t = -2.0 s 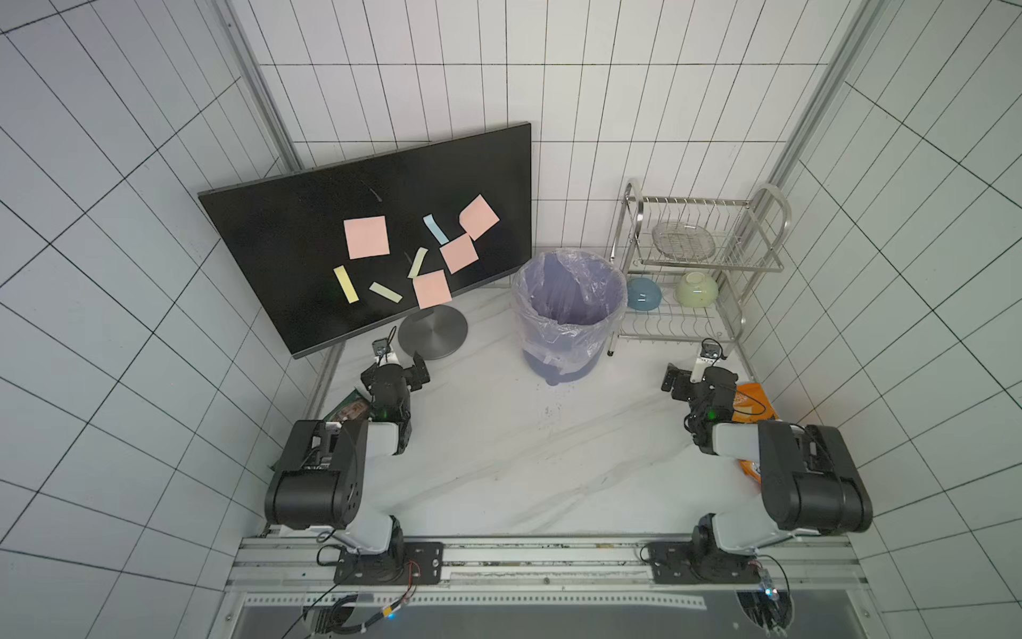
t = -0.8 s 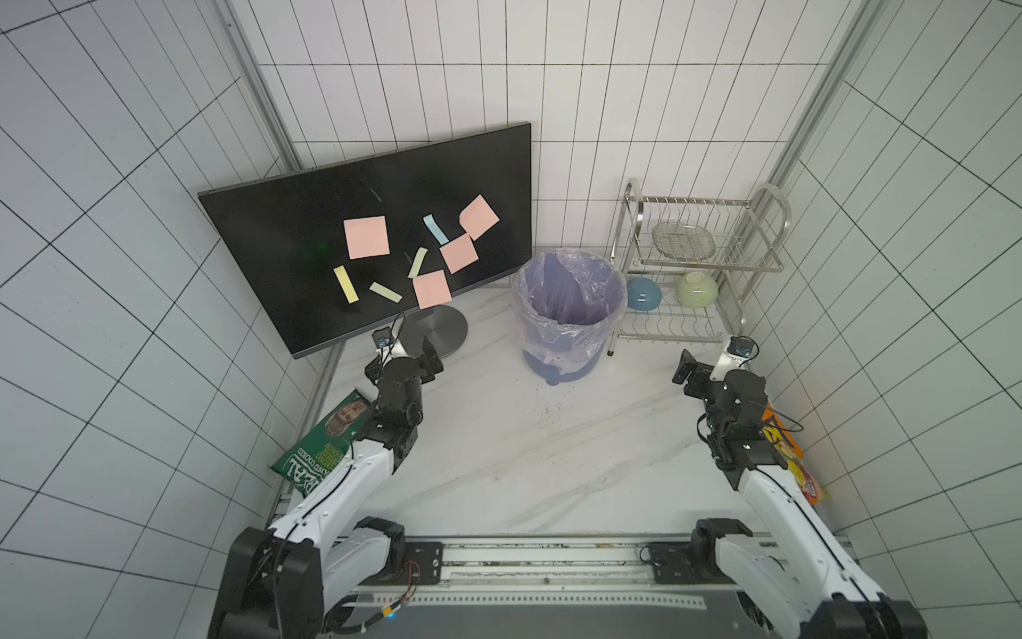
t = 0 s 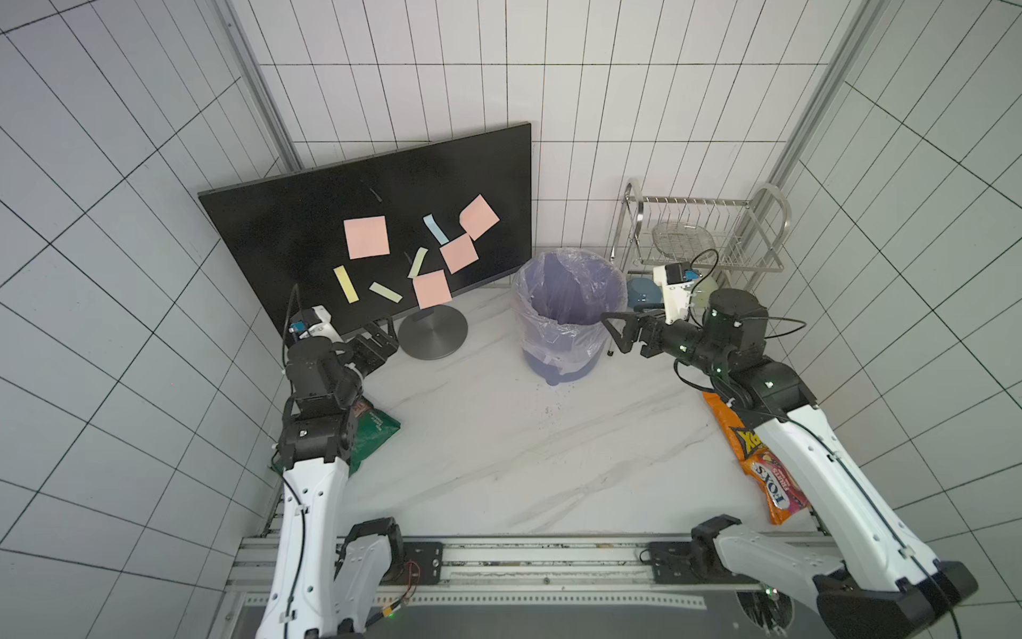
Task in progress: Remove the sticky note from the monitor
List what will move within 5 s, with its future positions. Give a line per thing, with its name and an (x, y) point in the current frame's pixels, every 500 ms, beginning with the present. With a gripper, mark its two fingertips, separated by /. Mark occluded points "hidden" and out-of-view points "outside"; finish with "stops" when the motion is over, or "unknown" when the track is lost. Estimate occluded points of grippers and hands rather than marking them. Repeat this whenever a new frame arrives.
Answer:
yellow sticky note strip: (347, 284) (347, 284) (347, 284) (347, 284) (347, 284) (362, 283) (456, 276) (552, 276) hidden hidden hidden
robot's left gripper: (356, 342)/(388, 318) (348, 316)/(361, 290) (351, 308)/(358, 285) (352, 298)/(355, 284) (353, 290)/(353, 289) (361, 289)/(362, 289) (451, 294)/(452, 294) (553, 285)/(553, 285) (569, 281)/(574, 280) (547, 276)/(580, 278) (436, 275)/(473, 271)
robot's right gripper: (601, 316)/(634, 308) (558, 318)/(586, 305) (550, 315)/(576, 300) (550, 313)/(576, 299) (544, 317)/(570, 302) (541, 318)/(568, 302) (566, 311)/(601, 296) (591, 304)/(630, 292) (599, 300)/(640, 289) (599, 299)/(640, 289) (585, 300)/(622, 290)

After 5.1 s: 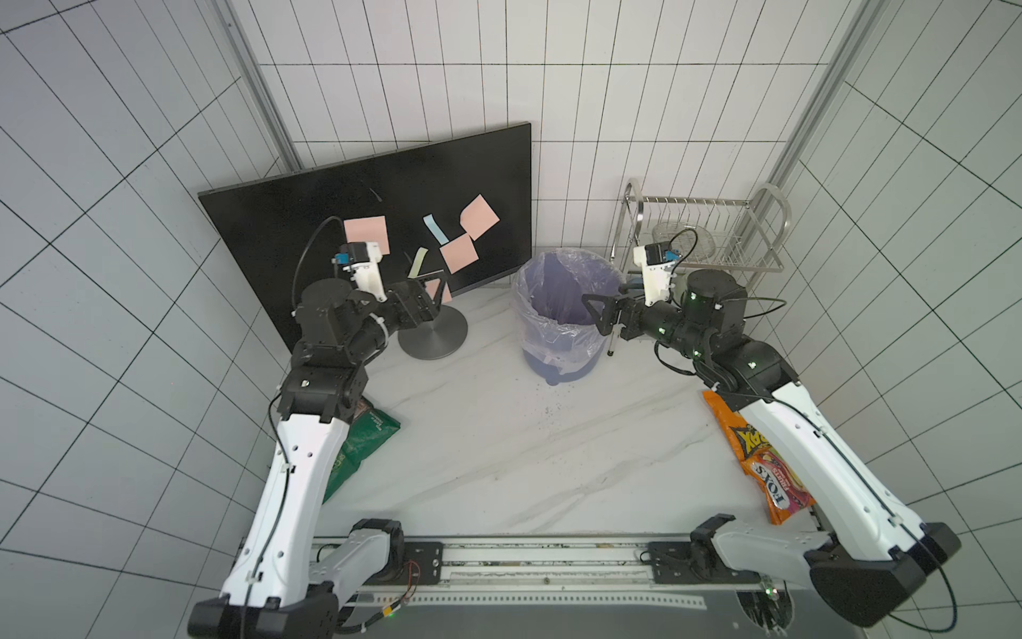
pink square sticky note: (367, 236) (367, 236) (367, 236) (367, 236) (367, 236) (368, 237) (397, 242) (485, 256) (557, 267) (578, 276) hidden
robot's left gripper: (408, 284)/(444, 276) (356, 298)/(372, 277) (358, 275)/(368, 256) (365, 260)/(372, 248) (362, 252)/(367, 244) (364, 248)/(364, 248) (377, 249)/(377, 248) (477, 265)/(477, 264) (552, 273)/(552, 273) (570, 277)/(576, 276) (548, 267)/(573, 265)

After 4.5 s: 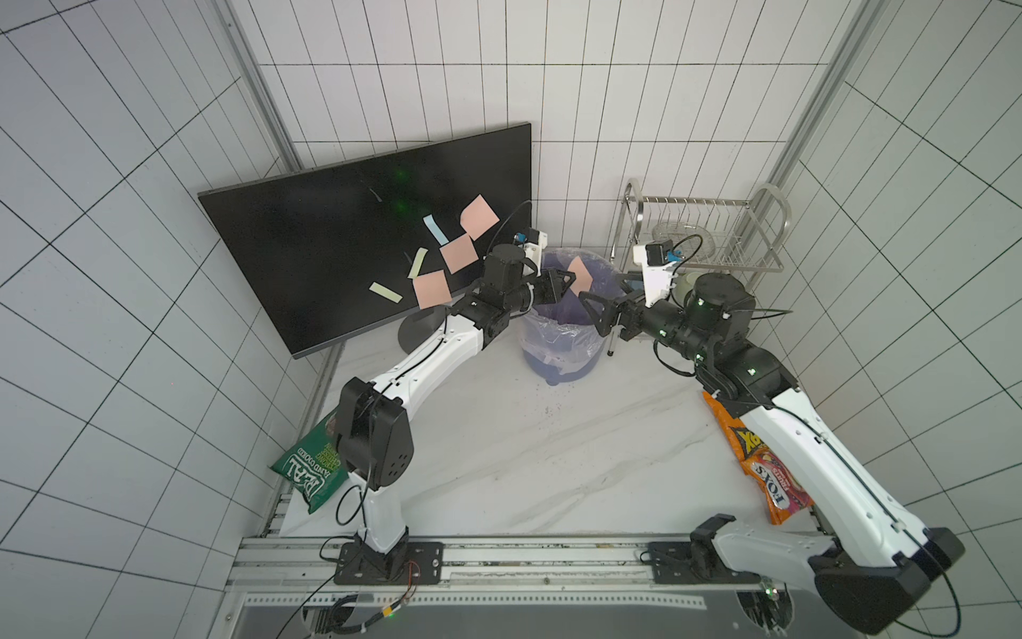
robot's left gripper: (570, 277)/(576, 276) (548, 267)/(573, 265) (445, 249)/(473, 239) (439, 256)/(459, 238) (441, 247)/(454, 233) (442, 237)/(448, 229) (444, 233)/(445, 232) (454, 239)/(455, 238) (529, 239)/(530, 239) (567, 270)/(570, 271) (553, 265)/(581, 269)

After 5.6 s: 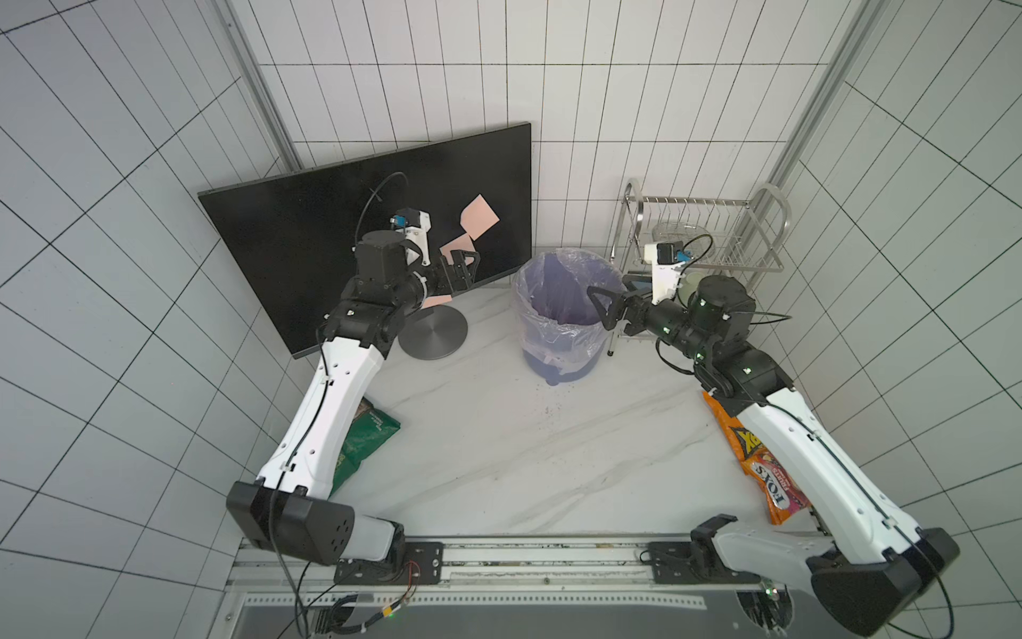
robot's left gripper: (440, 262)/(477, 257) (396, 290)/(426, 275) (396, 311)/(418, 291) (401, 313)/(414, 291) (401, 303)/(410, 283) (398, 319)/(407, 297) (393, 314)/(400, 291) (398, 307)/(401, 284) (400, 299)/(402, 277) (390, 295)/(393, 273) (389, 295)/(391, 278)

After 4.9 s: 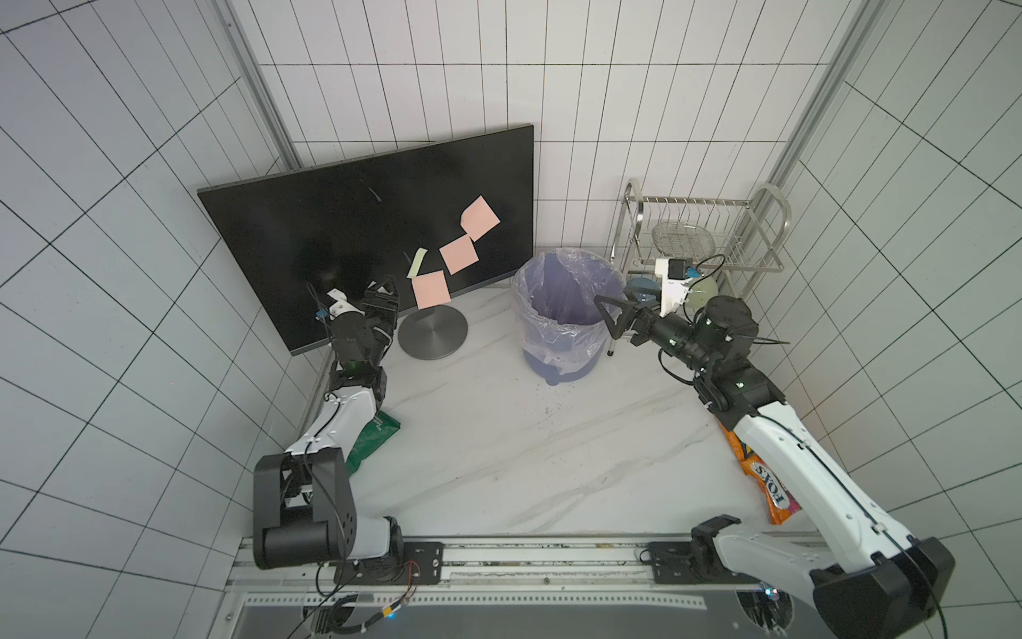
pale green sticky note strip: (383, 291) (383, 291) (382, 293) (382, 296) (407, 288) (441, 276) hidden hidden hidden hidden hidden
robot's left gripper: (389, 295)/(391, 277) (390, 293)/(391, 283) (391, 293)/(391, 289) (392, 294)/(392, 293) (408, 292)/(408, 291) (493, 267)/(494, 266) (556, 275)/(557, 275) (557, 279)/(577, 273) (550, 275)/(579, 272) (501, 271)/(532, 268) (415, 292)/(436, 277)

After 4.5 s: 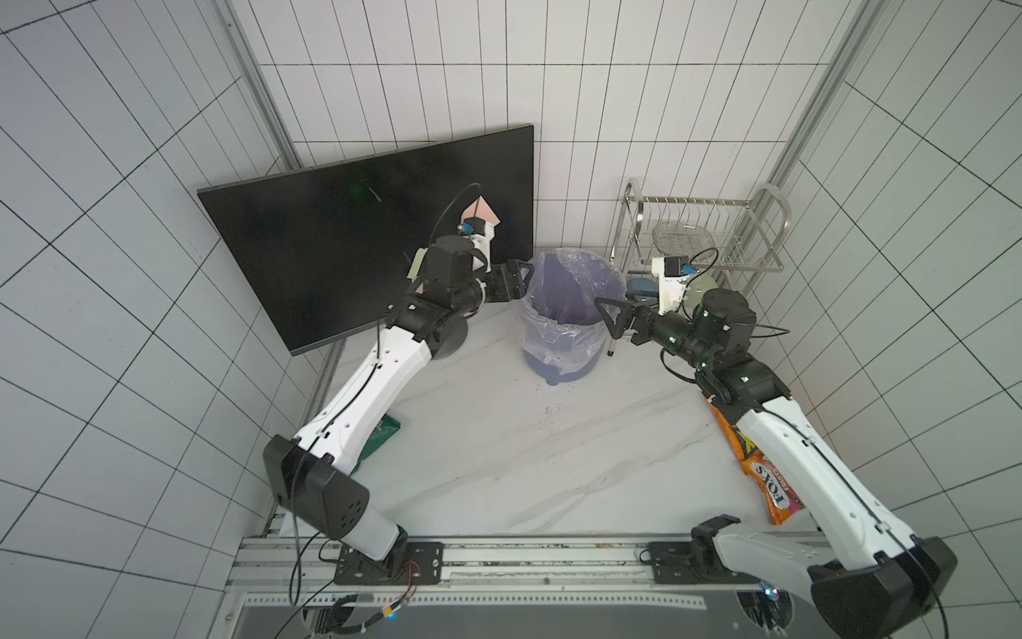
robot's left gripper: (501, 271)/(532, 268) (415, 292)/(436, 277) (405, 290)/(423, 274) (405, 282)/(422, 267) (408, 280)/(426, 265) (410, 279)/(428, 264) stops

